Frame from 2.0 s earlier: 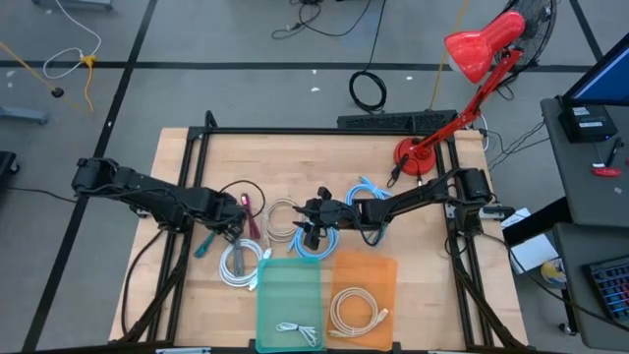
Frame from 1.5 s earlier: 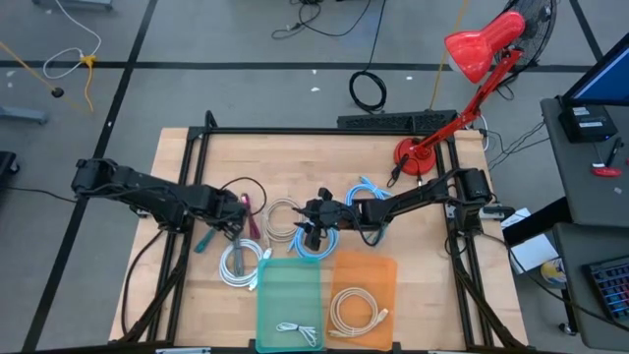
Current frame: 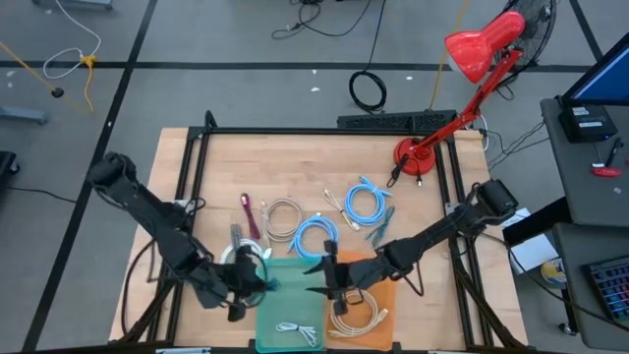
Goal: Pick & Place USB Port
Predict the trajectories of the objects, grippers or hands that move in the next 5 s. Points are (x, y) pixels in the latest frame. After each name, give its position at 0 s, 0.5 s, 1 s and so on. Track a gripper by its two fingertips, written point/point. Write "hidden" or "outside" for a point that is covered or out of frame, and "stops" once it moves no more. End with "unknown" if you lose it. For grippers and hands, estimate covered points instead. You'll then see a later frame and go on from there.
dark teal bundled cable: (265, 288) (275, 301) (284, 285) (287, 272) stops
robot's left gripper: (271, 287)/(271, 288) (285, 300)/(285, 300) (294, 287)/(294, 287) (295, 268)/(295, 268) (296, 262)/(295, 269) (300, 261)/(298, 271) (273, 247)/(274, 256) (252, 237)/(256, 245) (239, 210)/(245, 216) (242, 211)/(247, 218) (239, 216)/(244, 223)
robot's right gripper: (306, 287)/(304, 273) (320, 256)/(323, 244) (322, 251)/(326, 240) (321, 251)/(325, 240) (321, 252)/(324, 240) (321, 251)/(324, 240) (322, 242)/(326, 232) (319, 211)/(326, 202) (308, 181)/(315, 173) (293, 191)/(298, 182) (285, 206)/(290, 198)

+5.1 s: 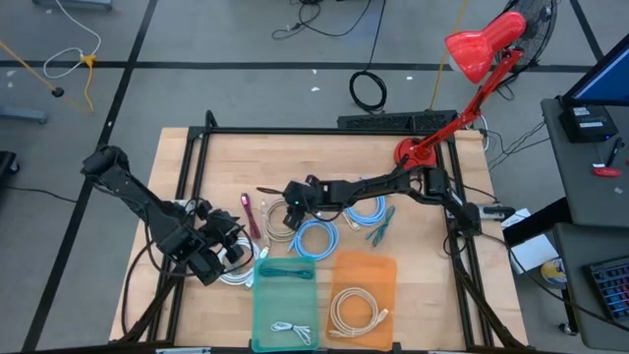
beige coiled cable: (282, 220) (284, 222) (285, 224) (284, 214) (280, 208) (280, 216) (285, 219) (291, 223) (295, 230) (288, 252) (291, 263)
robot's left gripper: (240, 217)/(244, 224) (240, 217)/(245, 224) (240, 217)/(245, 224) (240, 217)/(245, 224) (241, 217)/(245, 224) (242, 215)/(247, 222) (246, 236)/(249, 245) (255, 240)/(257, 249) (254, 232)/(258, 241) (248, 245)/(250, 255) (256, 256)/(256, 265)
robot's right gripper: (288, 206)/(292, 198) (293, 208)/(298, 200) (297, 208)/(300, 203) (297, 194)/(298, 193) (292, 184)/(293, 183) (291, 203)/(293, 202) (300, 199)/(302, 197) (316, 209)/(318, 208) (316, 208)/(317, 207) (304, 216)/(306, 215) (296, 247)/(296, 245)

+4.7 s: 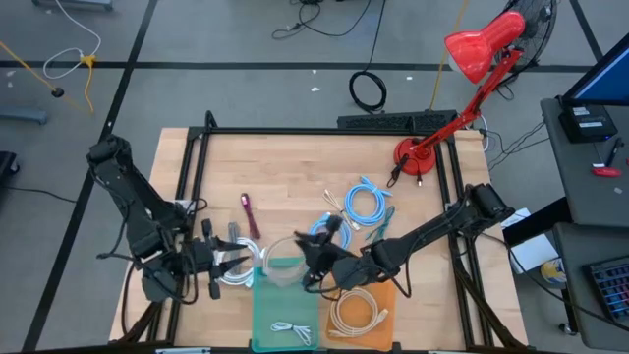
beige coiled cable: (286, 261) (294, 265) (298, 274) (298, 278) (298, 278) (299, 278) (299, 278) (293, 274) (288, 270) (277, 249) (263, 213)
robot's left gripper: (248, 245)/(250, 255) (256, 250)/(258, 259) (275, 260)/(275, 265) (276, 256)/(276, 261) (285, 265)/(285, 271) (286, 272)/(285, 277) (285, 271)/(284, 277) (287, 262)/(288, 270) (284, 262)/(284, 264) (264, 260)/(264, 262) (250, 219)/(251, 221)
robot's right gripper: (293, 235)/(294, 233) (302, 244)/(302, 242) (303, 253)/(303, 250) (303, 255)/(304, 253) (302, 256)/(302, 254) (301, 254)/(301, 252) (301, 249)/(301, 247) (299, 244)/(299, 242) (297, 248)/(299, 241) (295, 250)/(297, 242) (289, 226)/(293, 219)

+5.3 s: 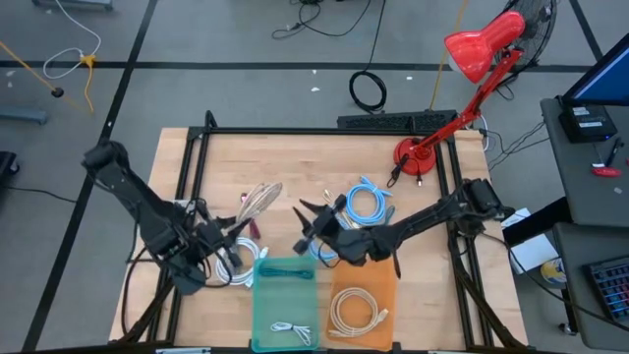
beige coiled cable: (259, 203) (266, 209) (268, 211) (268, 214) (282, 218) (285, 219) (288, 217) (308, 246) (347, 272) (363, 292) (353, 281)
robot's left gripper: (249, 215)/(251, 217) (258, 223)/(260, 225) (262, 223)/(263, 226) (258, 227)/(260, 229) (275, 228)/(276, 230) (273, 231)/(275, 233) (268, 230)/(272, 238) (238, 232)/(242, 238) (235, 237)/(236, 240) stops
robot's right gripper: (294, 204)/(300, 198) (288, 205)/(294, 197) (281, 200)/(291, 188) (281, 201)/(295, 186) (281, 199)/(295, 185) (289, 193)/(295, 187) (297, 192)/(298, 191) (313, 220)/(313, 220) (356, 253)/(357, 252) (379, 280)/(380, 280) (367, 272)/(368, 271)

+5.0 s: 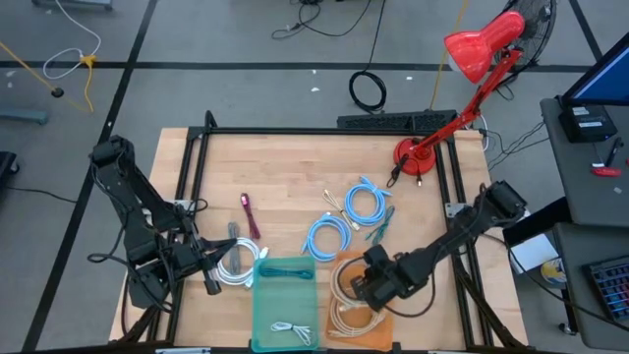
beige coiled cable: (353, 281) (361, 279) (362, 278) (360, 278) (359, 278) (357, 281) (356, 282) (356, 281) (356, 280) (357, 271) (357, 267)
orange tray: (362, 301) (367, 299) (369, 299) (366, 300) (366, 300) (365, 300) (364, 300) (364, 299) (364, 299) (365, 290) (365, 285)
cream coiled cable: (356, 313) (361, 311) (363, 311) (361, 311) (360, 312) (359, 313) (359, 313) (359, 313) (359, 313) (360, 304) (359, 299)
robot's right gripper: (367, 272)/(368, 271) (374, 268)/(374, 268) (375, 265)/(379, 263) (370, 265)/(374, 263) (367, 265)/(375, 260) (364, 269)/(373, 265) (362, 270)/(369, 264) (373, 317)/(374, 316) (361, 307)/(362, 307) (361, 291)/(361, 291) (360, 309)/(360, 309)

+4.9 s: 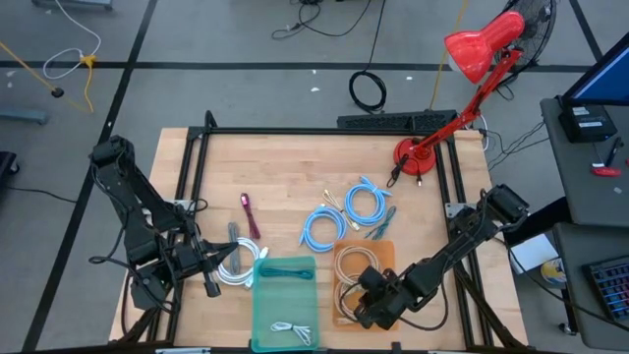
beige coiled cable: (357, 267) (358, 267) (360, 277) stops
orange tray: (365, 285) (365, 283) (367, 295) stops
robot's left gripper: (238, 243)/(238, 244) (238, 243)/(238, 244) (238, 243)/(238, 244) (239, 242)/(239, 244) (239, 243)/(239, 244) (245, 223)/(246, 224) (243, 192)/(244, 192) (235, 197)/(237, 198) (240, 210)/(247, 219) (254, 206)/(248, 216) (250, 210)/(245, 220)
robot's right gripper: (360, 303)/(360, 303) (374, 328)/(374, 328) (375, 340)/(375, 340) (347, 255)/(347, 255) (333, 200)/(333, 200) (308, 191)/(308, 189) (307, 206)/(307, 204) stops

